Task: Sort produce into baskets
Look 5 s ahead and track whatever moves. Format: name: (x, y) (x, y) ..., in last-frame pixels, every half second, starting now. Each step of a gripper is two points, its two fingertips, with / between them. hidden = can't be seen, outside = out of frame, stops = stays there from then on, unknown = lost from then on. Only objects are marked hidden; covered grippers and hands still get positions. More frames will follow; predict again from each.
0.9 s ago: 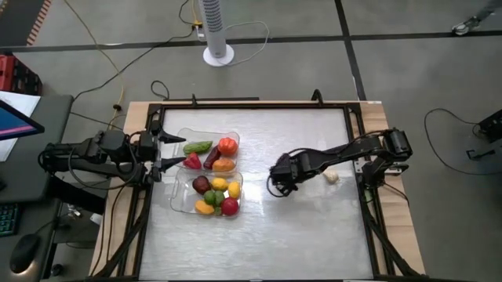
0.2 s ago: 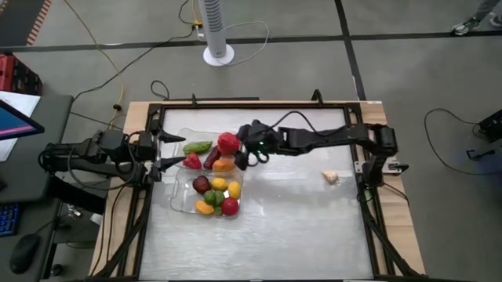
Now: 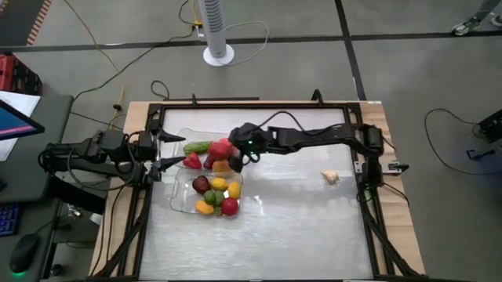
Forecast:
red bell pepper: (219, 150) (208, 150) (202, 150) stops
white garlic bulb: (331, 176) (331, 176) (331, 176) hidden hidden (258, 173) (235, 163) (214, 155) (209, 159) stops
robot's right gripper: (222, 156)/(230, 139) (283, 165)/(292, 148) (325, 182)/(335, 167) (332, 184)/(341, 172) (326, 180)/(332, 172) (280, 178)/(286, 170) (234, 169)/(237, 159) (214, 157)/(217, 146) (237, 150)/(241, 136) (268, 149)/(272, 136) (290, 145)/(295, 132)

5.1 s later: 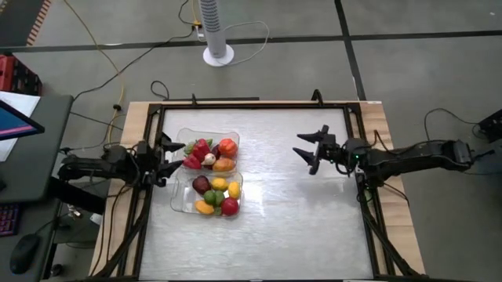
robot's left gripper: (185, 146)/(184, 161) (191, 154)/(190, 169) (191, 152)/(192, 167) (191, 145)/(194, 159) (193, 148)/(196, 162) stops
robot's right gripper: (292, 148)/(297, 135) (303, 150)/(307, 137) (308, 153)/(313, 141) stops

